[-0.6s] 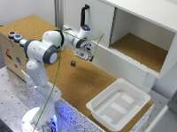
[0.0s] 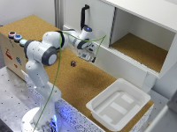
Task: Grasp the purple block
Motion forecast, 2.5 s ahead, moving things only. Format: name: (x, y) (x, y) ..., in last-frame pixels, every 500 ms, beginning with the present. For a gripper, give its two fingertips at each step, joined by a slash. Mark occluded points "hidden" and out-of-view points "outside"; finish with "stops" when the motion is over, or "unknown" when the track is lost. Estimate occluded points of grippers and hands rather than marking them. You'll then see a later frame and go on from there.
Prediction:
white robot gripper: (77, 60)/(85, 64) (72, 58)/(81, 62) (67, 57)/(76, 60) (66, 59)/(76, 63) (67, 62)/(76, 65) (68, 63)/(77, 66)

